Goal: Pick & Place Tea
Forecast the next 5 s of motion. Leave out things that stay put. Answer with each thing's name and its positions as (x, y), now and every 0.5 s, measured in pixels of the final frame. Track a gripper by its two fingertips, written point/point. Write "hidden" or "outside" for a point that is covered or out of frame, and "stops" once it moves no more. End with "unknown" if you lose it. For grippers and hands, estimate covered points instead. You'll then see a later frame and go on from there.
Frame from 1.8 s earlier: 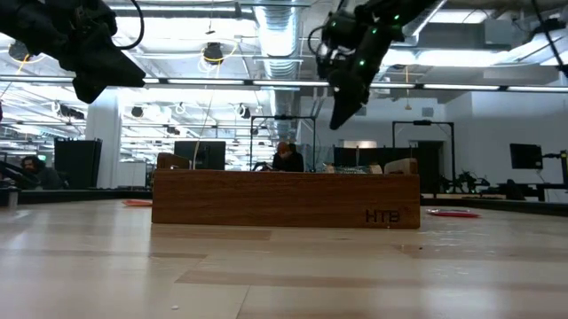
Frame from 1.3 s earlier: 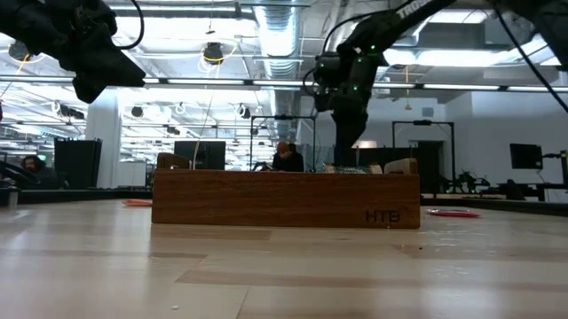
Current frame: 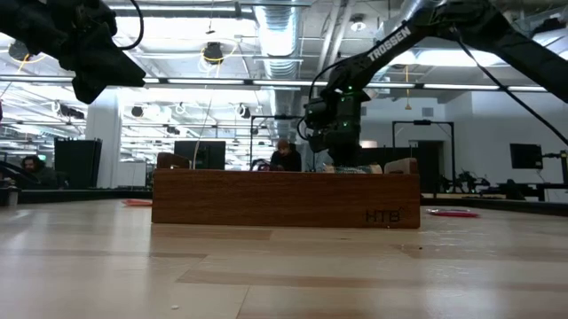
peach herbal tea packet: hidden hidden hidden hidden hidden hidden hidden hidden (323, 165) (314, 107) (336, 93)
robot's right gripper: (340, 188)/(343, 190) (336, 186)/(339, 190) (338, 194)/(341, 198) (332, 184)/(335, 187) (339, 199)/(343, 203) (340, 202)/(343, 204) (346, 202)/(346, 202) (339, 177)/(339, 177) (332, 155)/(332, 155) (321, 95)/(321, 95) (339, 2)/(339, 2)

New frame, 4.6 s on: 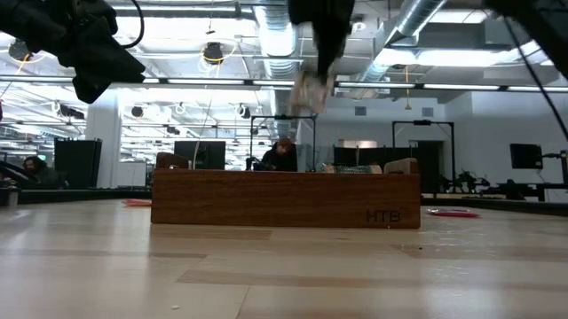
peach herbal tea packet: (311, 92) (342, 93) (372, 93) (394, 97) (378, 110) (362, 123) (361, 138) (360, 147) (359, 159) (358, 163) (359, 188)
robot's right gripper: (322, 74)/(322, 74) (350, 2)/(350, 2) (402, 54)/(402, 54) (394, 71)/(394, 71) (380, 99)/(380, 100) (365, 100)/(365, 100) (361, 102)/(361, 102) (367, 124)/(367, 124) (374, 138)/(374, 138) (368, 138)/(368, 138) (362, 137)/(359, 139)

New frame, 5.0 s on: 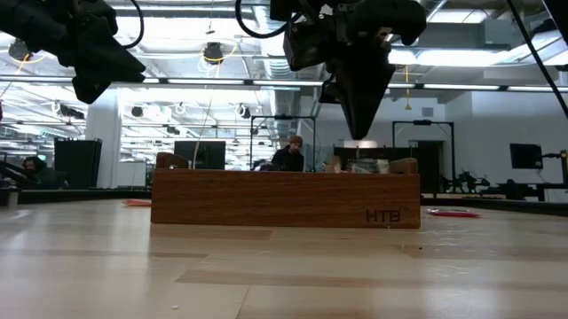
robot's left gripper: (147, 79)/(146, 71) (147, 79)/(146, 71) (146, 79)/(146, 71) (147, 79)/(146, 72) (147, 77)/(147, 70) (183, 67)/(184, 61) (226, 81)/(229, 77) (246, 131)/(249, 129) (240, 153)/(243, 151) (240, 165)/(242, 162) (247, 177)/(250, 175)
robot's right gripper: (362, 137)/(359, 139) (368, 130)/(364, 133) (382, 132)/(380, 132) (375, 72)/(376, 75) (388, 41)/(389, 47) (406, 47)/(408, 55) (414, 52)/(415, 63) (415, 50)/(414, 61) (434, 14)/(431, 26) (442, 13)/(437, 26) (441, 13)/(437, 27)

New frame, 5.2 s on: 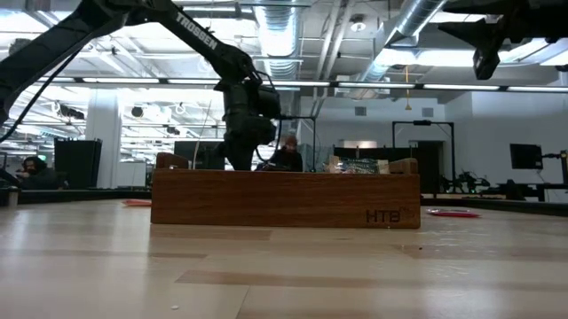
robot's left gripper: (242, 179)/(245, 177) (243, 183)/(246, 181) (236, 198)/(239, 197) (233, 199)/(236, 198) (235, 197)/(238, 196) (248, 181)/(250, 179) (247, 181)/(247, 180) (250, 182)/(249, 180) (252, 185)/(251, 184) (251, 192)/(251, 191) (252, 192)/(252, 191)

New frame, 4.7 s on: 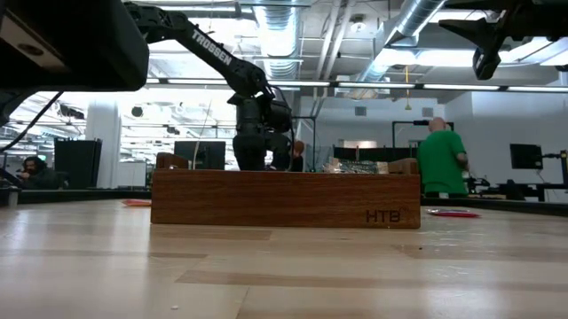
robot's left gripper: (251, 192)/(251, 191) (252, 192)/(252, 191) (249, 193)/(249, 190) (249, 193)/(249, 191) (249, 193)/(249, 191) (248, 193)/(247, 191) (239, 202)/(237, 201) (239, 202)/(238, 201) (240, 199)/(240, 199) (255, 164)/(255, 164) (290, 119)/(290, 119)
robot's right gripper: (443, 9)/(438, 24) (443, 9)/(438, 24) (443, 9)/(438, 24) (443, 9)/(438, 24) (443, 9)/(438, 24) (443, 9)/(438, 24) (443, 9)/(438, 24) (443, 9)/(438, 24) (443, 9)/(438, 24) (443, 9)/(438, 24) (418, 40)/(416, 54)

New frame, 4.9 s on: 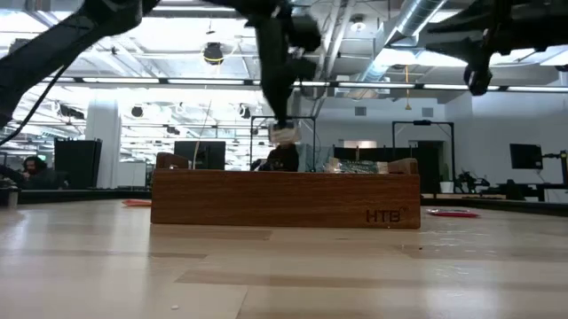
peach herbal tea packet: (284, 134) (301, 116) (318, 99) (331, 85) (330, 84) (328, 83) (329, 86) (329, 88) (332, 94) (344, 99) (354, 87)
robot's left gripper: (284, 125)/(284, 125) (317, 101)/(317, 101) (333, 85)/(333, 85) (326, 71)/(326, 71) (323, 73)/(323, 73) (324, 74)/(324, 74) (325, 73)/(325, 73) (325, 73)/(325, 73) (288, 85)/(287, 85) (297, 81)/(299, 72) (307, 33)/(309, 19)
robot's right gripper: (425, 35)/(423, 49) (394, 52)/(393, 71) (360, 70)/(363, 89) (335, 78)/(340, 93) (332, 73)/(337, 87) (333, 75)/(335, 81) (334, 75)/(334, 75) (333, 74)/(333, 74) (336, 83)/(336, 83) (347, 85)/(347, 85) (359, 69)/(359, 69)

